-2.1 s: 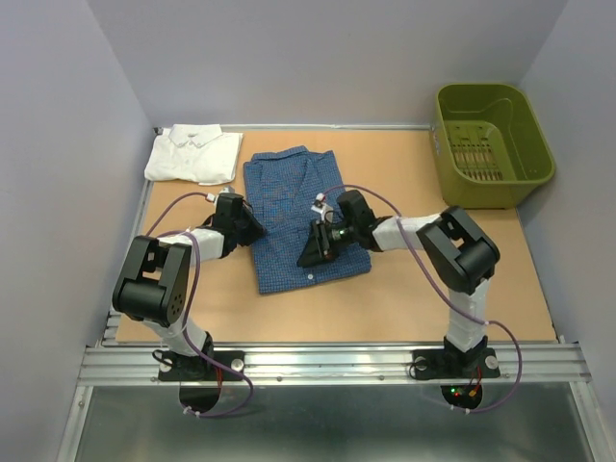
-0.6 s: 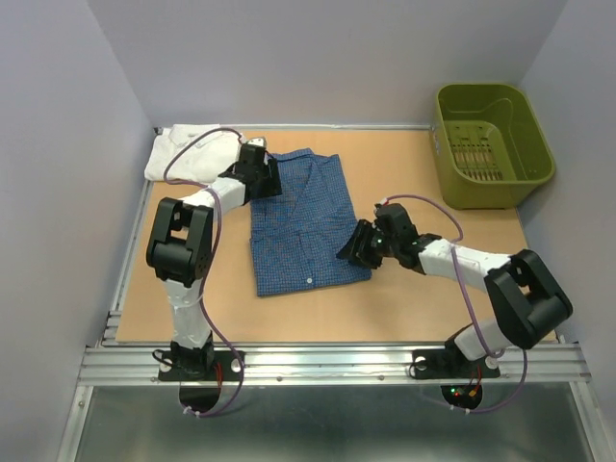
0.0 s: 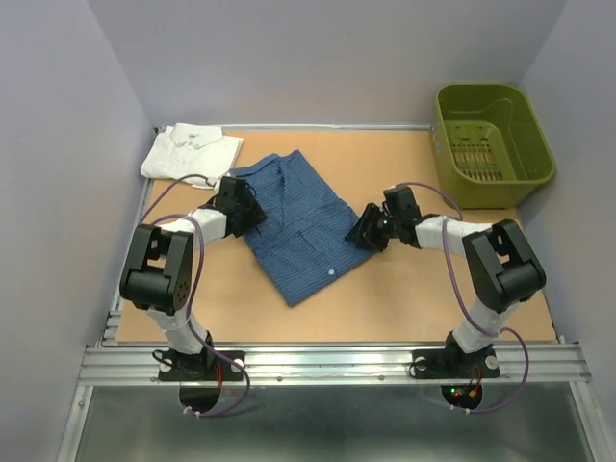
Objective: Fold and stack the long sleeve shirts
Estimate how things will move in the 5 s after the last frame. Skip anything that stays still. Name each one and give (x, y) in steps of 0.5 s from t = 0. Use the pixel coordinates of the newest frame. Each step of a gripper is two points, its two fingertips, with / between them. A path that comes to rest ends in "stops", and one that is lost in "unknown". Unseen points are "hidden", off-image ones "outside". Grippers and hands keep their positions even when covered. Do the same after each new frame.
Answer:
blue checked shirt: (301, 227) (298, 227) (297, 227) (297, 227) (297, 227) (297, 227) (298, 228) (302, 230) (308, 233) (320, 227) (334, 217)
robot's left gripper: (251, 229)/(266, 219) (253, 262)/(265, 247) (279, 237)/(302, 234) (350, 267)/(371, 279) (360, 276)/(375, 287) (356, 276)/(359, 277) (361, 274)/(361, 274) (372, 270)/(375, 270) (306, 228)/(331, 224) (232, 238)/(253, 227) (259, 257)/(275, 249)
robot's right gripper: (347, 238)/(358, 245) (352, 202)/(365, 206) (369, 191)/(397, 198) (402, 213)/(428, 230) (407, 217)/(432, 236) (397, 222)/(422, 240) (370, 231)/(390, 248) (361, 242)/(367, 249) (368, 244)/(368, 244) (381, 223)/(381, 223) (393, 196)/(393, 196)

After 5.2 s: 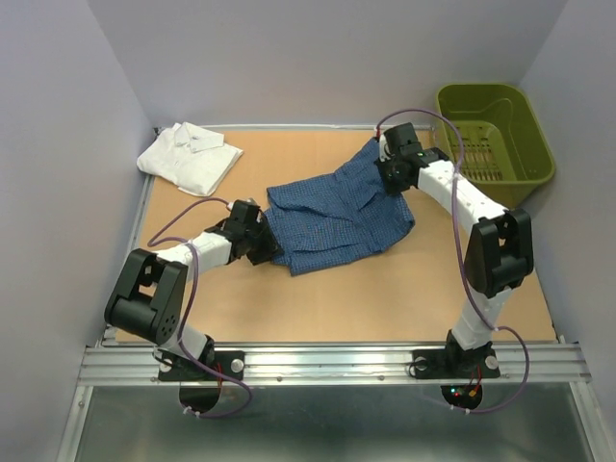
blue checked shirt: (341, 212) (324, 220) (309, 226) (302, 231) (297, 231) (295, 231) (297, 232) (297, 233) (296, 233) (294, 233) (287, 235)
robot's left gripper: (274, 257)/(284, 252) (285, 259)/(287, 258) (280, 267)/(282, 266) (279, 270)/(280, 269) (278, 268)/(279, 267) (279, 267)/(279, 267) (259, 266)/(266, 256) (251, 238)/(268, 222) (263, 240)/(274, 230) (270, 225)/(270, 225) (258, 243)/(258, 243)
robot's right gripper: (389, 191)/(389, 191) (367, 188)/(367, 188) (321, 218)/(321, 218) (303, 234)/(307, 229) (292, 233)/(294, 230) (284, 235)/(292, 227) (271, 229)/(286, 220) (305, 229)/(323, 226) (294, 247)/(308, 246) (289, 247)/(302, 246) (286, 252)/(298, 251)

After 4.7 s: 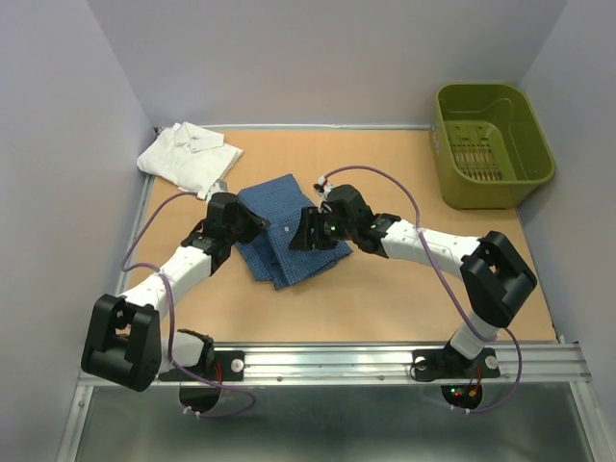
blue checked shirt: (290, 232) (284, 238) (281, 238) (274, 229) (271, 223) (268, 216) (268, 215) (273, 215) (284, 218) (301, 231) (301, 231)
robot's left gripper: (267, 223)/(267, 223) (254, 245)/(254, 245) (253, 244)/(253, 244) (249, 228)/(249, 228) (243, 221)/(243, 221) (240, 205)/(241, 205) (226, 201)/(248, 191) (236, 212)/(256, 202) (262, 212)/(280, 208) (261, 185)/(288, 181) (259, 212)/(278, 203)
robot's right gripper: (288, 248)/(301, 246) (280, 259)/(291, 259) (279, 291)/(286, 293) (278, 280)/(285, 281) (283, 273)/(291, 273) (288, 256)/(297, 256) (280, 241)/(289, 242) (288, 247)/(297, 250) (290, 260)/(298, 263) (284, 261)/(294, 263) (302, 216)/(311, 220)

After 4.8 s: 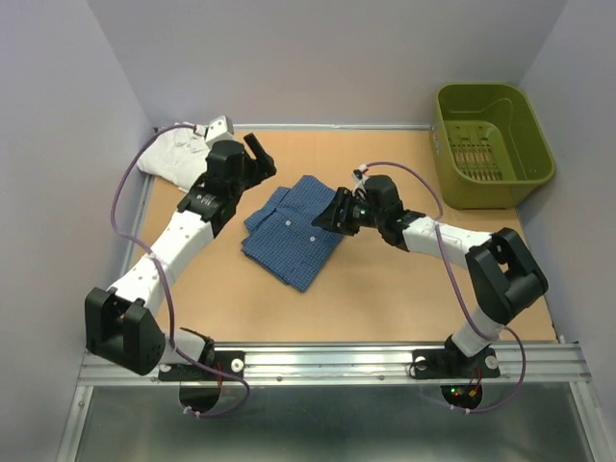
blue checked shirt: (299, 232) (303, 230) (308, 229) (312, 227) (314, 229) (302, 231) stops
robot's left gripper: (248, 172)/(272, 161) (267, 243)/(285, 235) (270, 245)/(287, 236) (272, 244)/(288, 236) (270, 244)/(287, 236) (256, 234)/(276, 226) (251, 217)/(273, 209) (251, 219)/(273, 210) (254, 225)/(275, 216) (286, 190)/(310, 184) (313, 234)/(337, 233)
robot's right gripper: (310, 223)/(320, 228) (308, 224)/(317, 229) (332, 215)/(339, 222) (355, 203)/(361, 211) (365, 203)/(371, 210) (359, 231)/(360, 231) (341, 230)/(352, 235) (316, 187)/(324, 194) (336, 197)/(344, 204) (359, 189)/(364, 193) (362, 215)/(368, 219)

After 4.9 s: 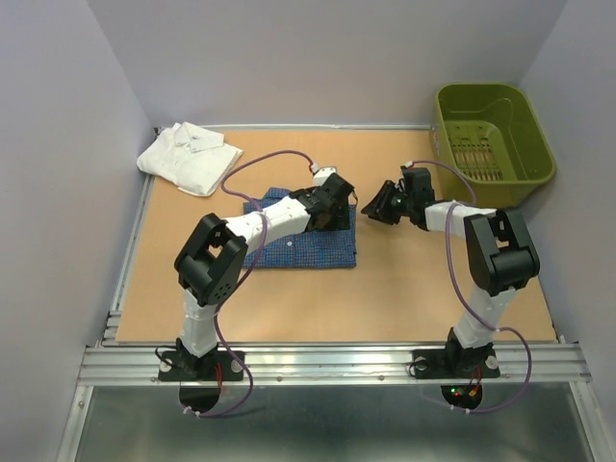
blue checked shirt: (298, 230) (294, 237) (291, 244) stops
robot's left gripper: (318, 226)/(342, 224) (288, 257)/(312, 260) (308, 221)/(333, 220) (317, 230)/(340, 230) (324, 225)/(347, 224) (328, 225)/(350, 223) (330, 226)/(343, 224) (336, 228)/(336, 228) (341, 224)/(341, 224) (346, 229)/(346, 229) (337, 211)/(358, 214)
robot's right gripper: (361, 211)/(367, 215) (362, 226)/(368, 230) (354, 232)/(358, 237) (350, 231)/(354, 236) (350, 232)/(350, 232) (349, 231)/(349, 231) (347, 232)/(347, 232) (346, 232)/(346, 232) (346, 232)/(346, 232) (346, 232)/(346, 232) (356, 227)/(363, 232)

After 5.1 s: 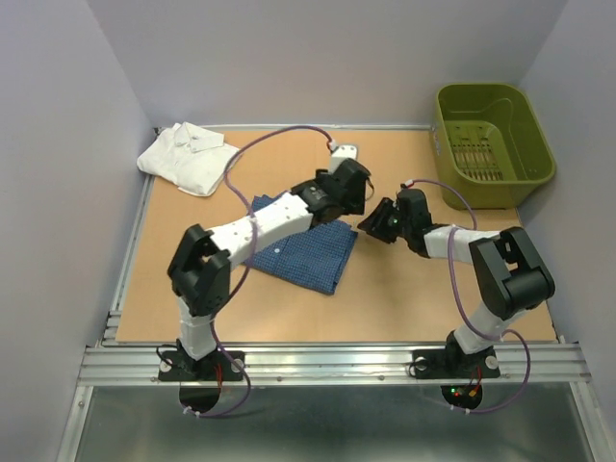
blue checked shirt: (293, 244) (292, 244) (298, 242) (308, 240) stops
robot's left gripper: (331, 201)/(355, 202) (254, 192)/(273, 188) (250, 216)/(268, 211) (264, 205)/(290, 200) (348, 246)/(373, 254) (345, 258)/(365, 267) (352, 263)/(352, 263) (361, 251)/(361, 251) (359, 252)/(359, 252) (355, 256)/(355, 256) (358, 258)/(358, 258)
robot's right gripper: (357, 226)/(365, 231) (325, 207)/(332, 210) (341, 230)/(348, 234) (354, 213)/(369, 222) (395, 209)/(421, 224) (410, 233)/(437, 249) (394, 236)/(418, 253) (366, 232)/(381, 251) (363, 223)/(375, 242) (348, 233)/(360, 249) (339, 243)/(341, 246)

